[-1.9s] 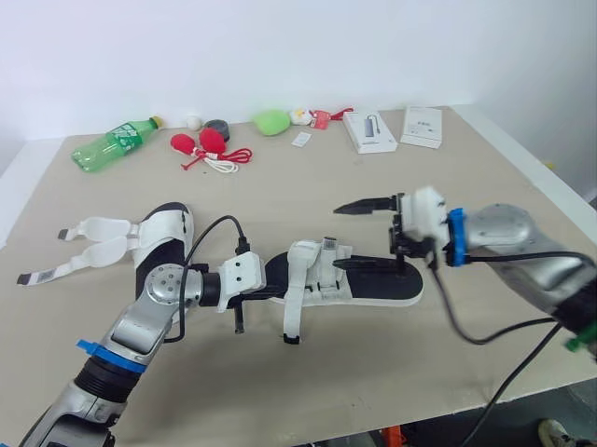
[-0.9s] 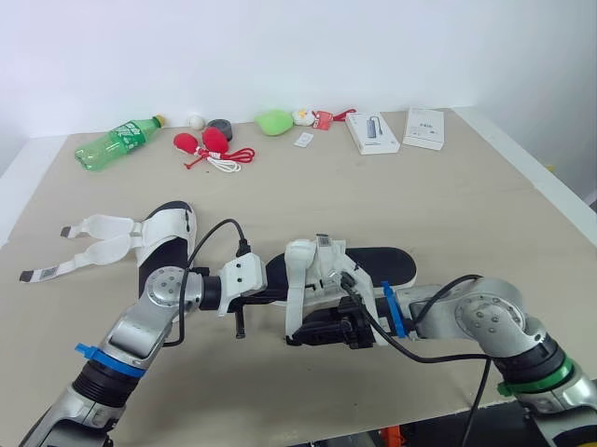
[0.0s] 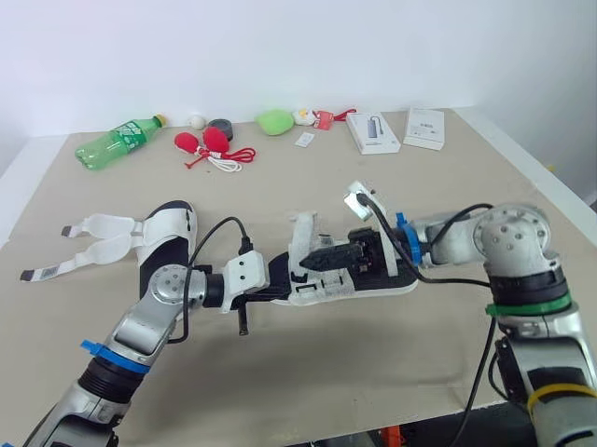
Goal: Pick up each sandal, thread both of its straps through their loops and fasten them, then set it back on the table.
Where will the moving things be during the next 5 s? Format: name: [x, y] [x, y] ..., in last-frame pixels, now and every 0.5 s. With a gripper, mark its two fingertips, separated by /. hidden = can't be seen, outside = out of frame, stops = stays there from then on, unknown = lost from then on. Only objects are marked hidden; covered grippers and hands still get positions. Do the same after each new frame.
black and white strap sandal: [338, 269] [340, 270] [340, 271] [342, 272] [344, 274] [347, 277] [349, 279] [349, 280] [351, 283] stops
right gripper: [302, 262]/[298, 264] [306, 265]/[302, 267] [307, 270]/[303, 273] [309, 273]/[305, 276] [305, 264]/[301, 266] [298, 246]/[294, 248] [307, 262]/[303, 264] [297, 258]/[293, 260] [295, 268]/[291, 271] [299, 275]/[295, 279] [310, 283]/[301, 312]

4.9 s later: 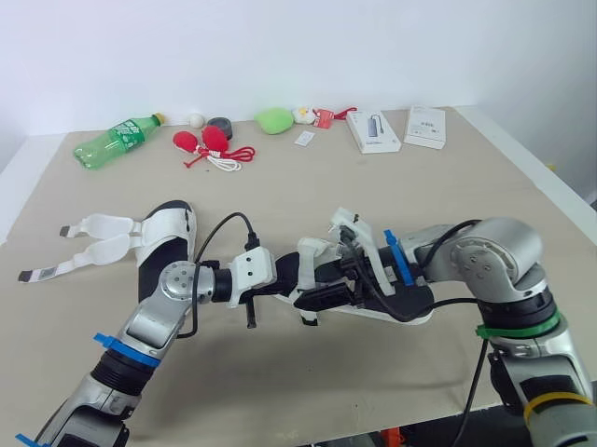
black and white strap sandal: [352, 285] [352, 285] [344, 280] [338, 273] [334, 268] [335, 268] [338, 271] [341, 275] [342, 276] [341, 273] [340, 270]
right gripper: [305, 276]/[293, 305] [330, 310]/[333, 340] [316, 295]/[309, 323] [312, 287]/[304, 315] [313, 292]/[304, 319] [313, 305]/[306, 323] [312, 318]/[308, 323] [327, 338]/[322, 351] [337, 322]/[327, 303] [329, 327]/[313, 293] [317, 314]/[302, 295]

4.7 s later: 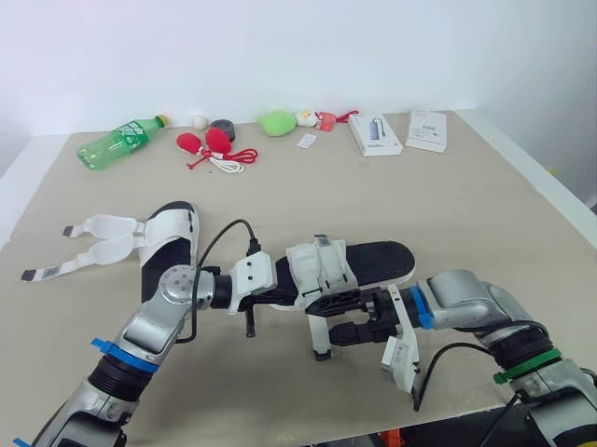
black and white strap sandal: [340, 272] [340, 268] [340, 265] [340, 262] [340, 262] [340, 262] [337, 262] [333, 262] [328, 262] [326, 264] [315, 274]
left gripper: [298, 299]/[297, 290] [299, 296]/[298, 286] [300, 292]/[299, 283] [301, 290]/[299, 280] [301, 290]/[299, 281] [301, 290]/[299, 281] [299, 289]/[296, 273] [296, 287]/[291, 258] [293, 285]/[286, 244] [294, 295]/[283, 246] [289, 297]/[279, 247]
right gripper: [323, 337]/[304, 310] [313, 298]/[300, 285] [304, 260]/[295, 259] [301, 237]/[296, 244] [298, 235]/[293, 242] [294, 233]/[290, 240] [304, 227]/[300, 240] [325, 220]/[319, 242] [345, 213]/[338, 243] [333, 212]/[333, 246] [313, 223]/[321, 256]

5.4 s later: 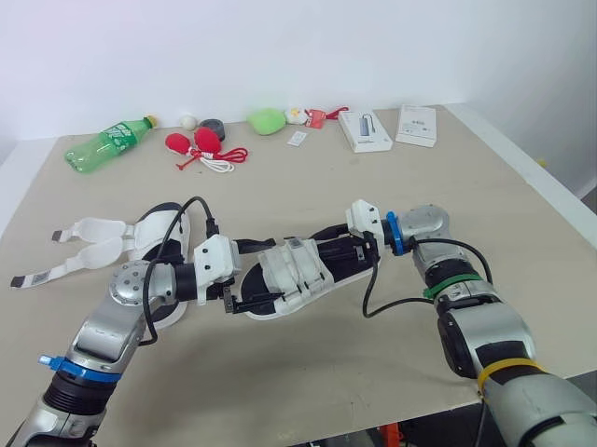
black and white strap sandal: [312, 273] [310, 273] [341, 248] [381, 218] [394, 207] [390, 209] stops
black and white strap sandal: [155, 258] [155, 258] [155, 258] [155, 258] [155, 258] [155, 258] [155, 258] [155, 258] [155, 258] [156, 258] [171, 263]
left gripper: [285, 293]/[276, 244] [286, 289]/[275, 244] [290, 280]/[275, 237] [294, 268]/[275, 228] [298, 265]/[277, 226] [301, 266]/[280, 226] [275, 262]/[244, 233] [230, 255]/[182, 243] [203, 249]/[145, 246] [197, 242]/[158, 238] [202, 253]/[189, 249]
right gripper: [308, 237]/[313, 250] [309, 240]/[312, 247] [345, 222]/[344, 228] [391, 200]/[386, 205] [408, 193]/[400, 196] [403, 197]/[380, 209] [364, 204]/[341, 230] [305, 213]/[299, 250] [266, 219]/[272, 263] [266, 216]/[270, 260] [272, 216]/[274, 258]

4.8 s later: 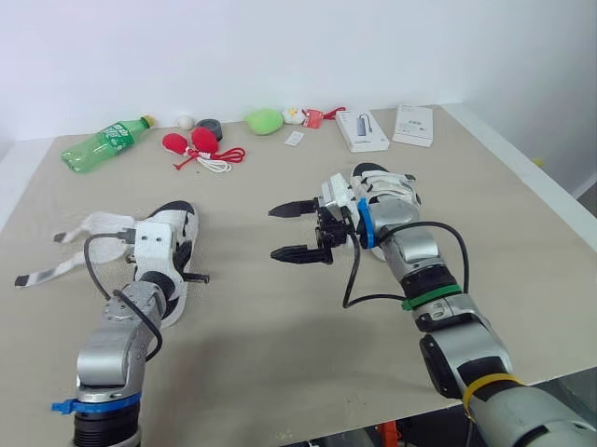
black and white strap sandal: [157, 258] [193, 270] [229, 283] [257, 292] stops
left gripper: [190, 241]/[176, 238] [220, 271]/[209, 265] [250, 301]/[242, 292] [267, 329]/[262, 310] [236, 340]/[230, 295] [238, 291]/[230, 275] [239, 246]/[229, 255] [239, 220]/[229, 237] [251, 207]/[240, 225] [245, 206]/[241, 214] [272, 234]/[270, 232]
right gripper: [268, 213]/[270, 255] [280, 219]/[281, 262] [292, 225]/[292, 268] [303, 231]/[304, 275] [312, 240]/[315, 284] [310, 264]/[313, 288] [309, 282]/[311, 290] stops

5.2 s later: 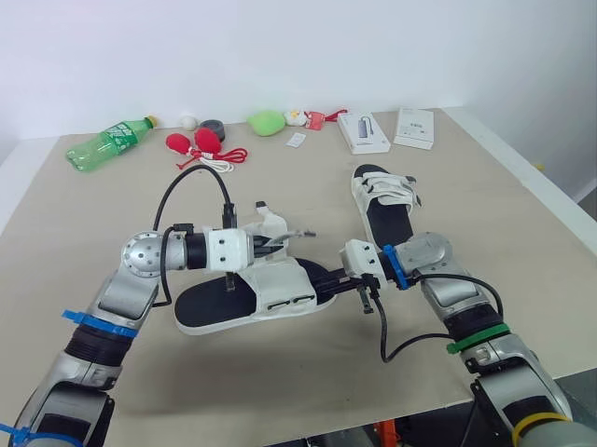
left gripper: [284, 246]/[283, 241] [273, 290]/[283, 261] [246, 289]/[244, 260] [265, 308]/[256, 290] [285, 302]/[274, 296] [286, 292]/[276, 292] [270, 278]/[265, 280] [270, 271]/[266, 275] [275, 273]/[270, 276] [279, 271]/[274, 275] [275, 278]/[271, 280]

